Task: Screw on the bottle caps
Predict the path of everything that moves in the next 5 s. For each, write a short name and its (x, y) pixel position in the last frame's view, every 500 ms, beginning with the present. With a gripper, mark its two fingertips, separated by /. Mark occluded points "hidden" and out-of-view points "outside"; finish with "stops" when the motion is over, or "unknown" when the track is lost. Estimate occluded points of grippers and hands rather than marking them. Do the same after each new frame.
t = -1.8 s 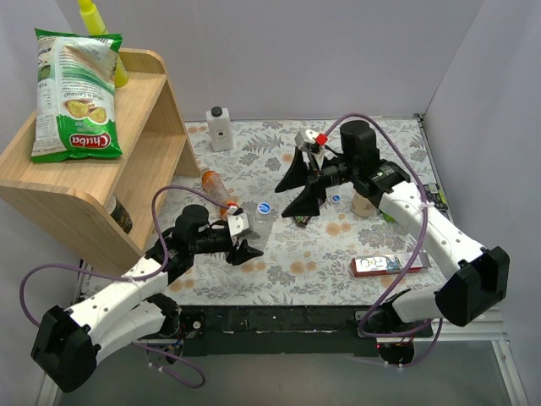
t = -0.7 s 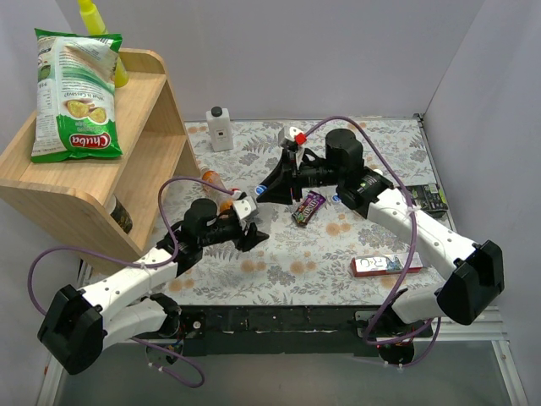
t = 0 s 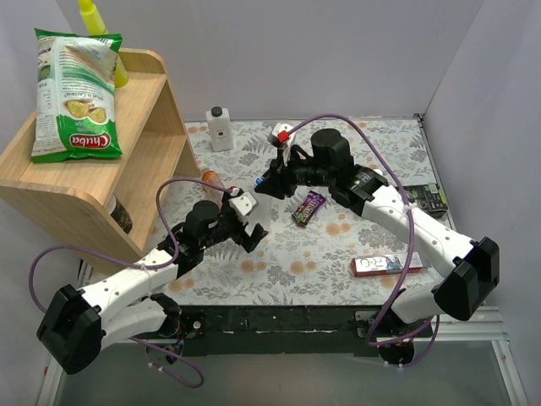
clear capped plastic bottle: (259, 211) (273, 190) (276, 180) stops
clear plastic bottle: hidden (331, 174) (331, 174) (331, 174) (331, 174) (331, 174) (331, 174) (331, 174) (329, 168) (322, 165) (316, 172)
robot's left gripper: (249, 208)/(268, 232) (226, 231)/(244, 256) (226, 234)/(243, 259) (227, 234)/(244, 259) (228, 233)/(245, 258) (229, 233)/(245, 259) (233, 231)/(248, 257) (233, 227)/(249, 253) (235, 218)/(248, 247) (284, 158)/(295, 194) (304, 170)/(311, 204)
robot's right gripper: (256, 186)/(260, 179) (273, 171)/(276, 165) (270, 158)/(274, 152) (269, 161)/(273, 155) (268, 163)/(274, 154) (266, 168)/(277, 150) (312, 135)/(330, 116) (327, 158)/(345, 143) (329, 150)/(333, 145) (327, 143)/(329, 135) (326, 145)/(327, 138)

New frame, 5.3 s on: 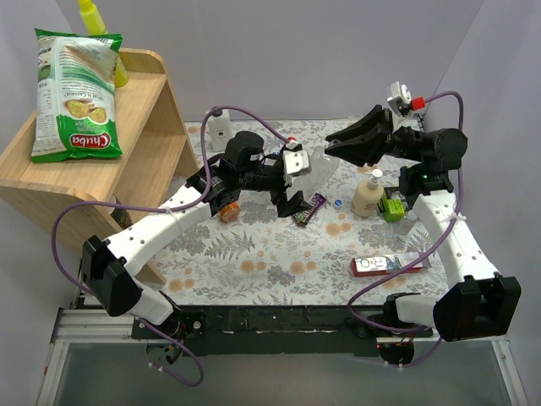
clear plastic bottle: (316, 172) (316, 172) (313, 172) (294, 173) (260, 170) (247, 166) (244, 165) (245, 167) (246, 172) (260, 228) (269, 239)
robot's left gripper: (307, 174)/(313, 207) (309, 178)/(315, 208) (312, 183)/(315, 203) (285, 193)/(292, 210) (255, 178)/(265, 195) (242, 176)/(253, 192) (242, 179)/(253, 195) (243, 179)/(253, 195) (245, 184)/(254, 200) (261, 241)/(264, 259) (275, 239)/(276, 258)
robot's right gripper: (326, 145)/(326, 138) (324, 145)/(324, 137) (321, 148)/(321, 140) (338, 158)/(342, 128) (330, 185)/(330, 166) (337, 203)/(333, 185) (337, 208)/(334, 193) (339, 210)/(336, 198) (336, 207)/(335, 200) (322, 207)/(319, 197) (300, 230)/(294, 221)

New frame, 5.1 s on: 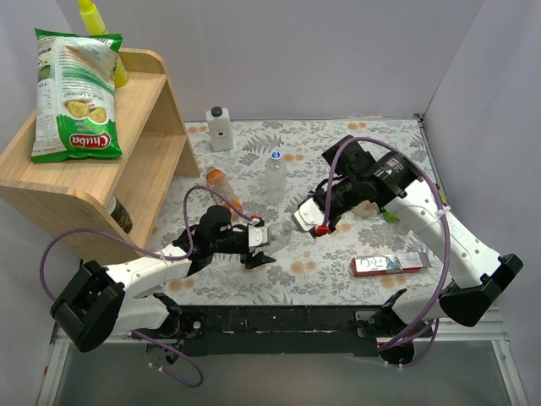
robot's left gripper: (275, 241)/(276, 260) (275, 244)/(276, 263) (273, 242)/(274, 260) (268, 240)/(272, 257) (263, 242)/(270, 257) (262, 244)/(269, 259) (262, 245)/(269, 261) (267, 243)/(273, 259) (269, 252)/(273, 268) (273, 251)/(275, 268) (274, 251)/(276, 268)
robot's right gripper: (298, 230)/(293, 221) (294, 234)/(287, 226) (293, 234)/(286, 227) (285, 229)/(281, 221) (275, 223)/(274, 215) (275, 222)/(277, 215) (277, 223)/(278, 216) (271, 222)/(276, 199) (290, 236)/(279, 207) (294, 233)/(282, 212) (295, 235)/(283, 221)

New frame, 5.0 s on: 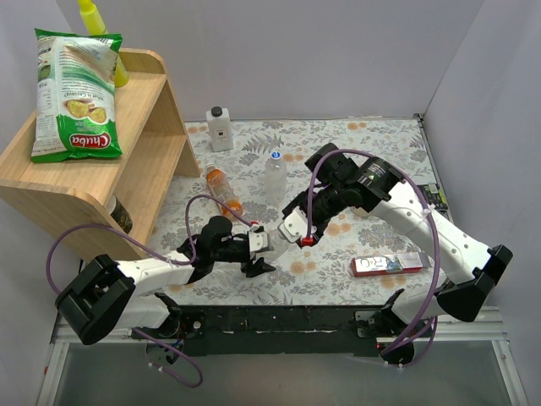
clear plastic bottle: (271, 244) (273, 243) (270, 239) (267, 230) (270, 224) (271, 232) (271, 238) (271, 239) (271, 231) (271, 224) (270, 225)
blue and white bottle cap: hidden hidden (284, 224) hidden hidden (290, 219) (292, 229) (293, 232) (291, 221) (290, 211) (290, 215)
robot's left gripper: (274, 251)/(276, 268) (276, 249)/(277, 267) (272, 246)/(275, 262) (257, 239)/(265, 254) (259, 234)/(267, 248) (265, 249)/(267, 265) (268, 253)/(267, 270) (269, 253)/(268, 270) (268, 246)/(269, 263) (257, 235)/(265, 249) (257, 238)/(258, 255)
robot's right gripper: (294, 235)/(283, 220) (294, 237)/(284, 227) (286, 228)/(280, 220) (279, 219)/(282, 213) (274, 211)/(284, 197) (306, 230)/(296, 204) (304, 239)/(290, 220) (300, 242)/(292, 232) (296, 232)/(291, 223) (286, 212)/(288, 207) (311, 231)/(302, 203)

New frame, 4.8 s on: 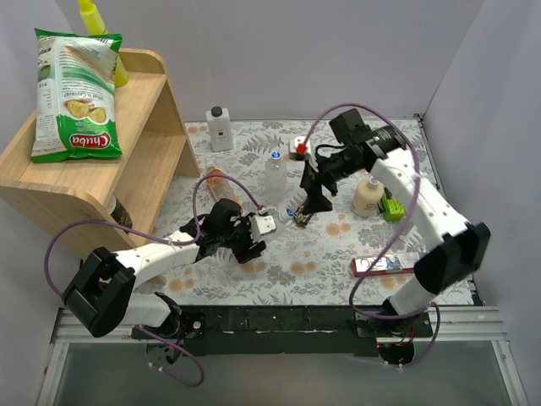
clear plastic bottle: (270, 225) (271, 226) (272, 228) (273, 228) (278, 208) (274, 213) (275, 225) (275, 226) (278, 215) (280, 207) (276, 211)
blue and white bottle cap: (289, 213) (291, 217) (294, 221) (295, 223) hidden (293, 203) (299, 220) (300, 221) (300, 206) hidden hidden
robot's left gripper: (255, 238)/(260, 254) (262, 239)/(260, 255) (262, 239)/(260, 256) (263, 239)/(261, 255) (250, 216)/(258, 231) (258, 220)/(263, 237) (266, 236)/(265, 253) (267, 235)/(266, 253) (265, 230)/(266, 247) (253, 214)/(260, 230) (256, 233)/(256, 250)
robot's right gripper: (301, 212)/(299, 188) (301, 234)/(290, 212) (300, 230)/(292, 215) (300, 228)/(295, 220) (288, 195)/(291, 192) (311, 175)/(315, 161) (311, 227)/(302, 205) (305, 228)/(297, 213) (299, 217)/(295, 207) (290, 196)/(295, 190) (309, 234)/(301, 209)

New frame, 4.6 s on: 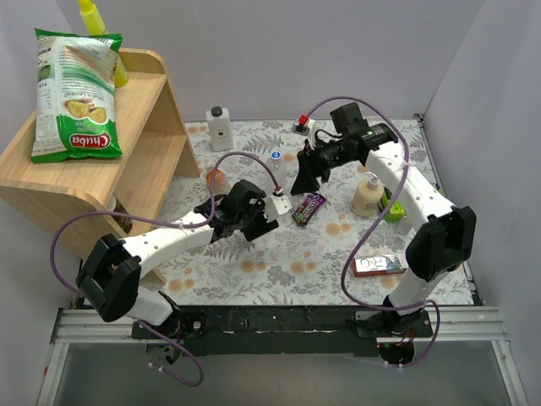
clear plastic bottle: (280, 206) (276, 212) (272, 218) (269, 217) (269, 205) (270, 196) (274, 197) (277, 196) (288, 187) (315, 173) (330, 176)
blue and white bottle cap: hidden hidden hidden (292, 207) (289, 188) (286, 173) (291, 175) (291, 172) (296, 162) (322, 147) hidden
robot's left gripper: (255, 213)/(262, 229) (257, 234)/(256, 251) (260, 237)/(259, 254) (260, 222)/(265, 238) (255, 213)/(262, 228) (263, 214)/(268, 228) (270, 219)/(273, 234) (270, 217)/(274, 232) (276, 209)/(284, 224) (256, 222)/(270, 249) (256, 232)/(268, 259)
robot's right gripper: (291, 192)/(296, 182) (306, 238)/(298, 214) (297, 226)/(292, 214) (280, 200)/(280, 198) (302, 176)/(302, 169) (302, 186)/(300, 169) (291, 182)/(288, 168) (288, 178)/(287, 171) (284, 168)/(286, 163) (316, 151)/(320, 145) (325, 152)/(330, 146)

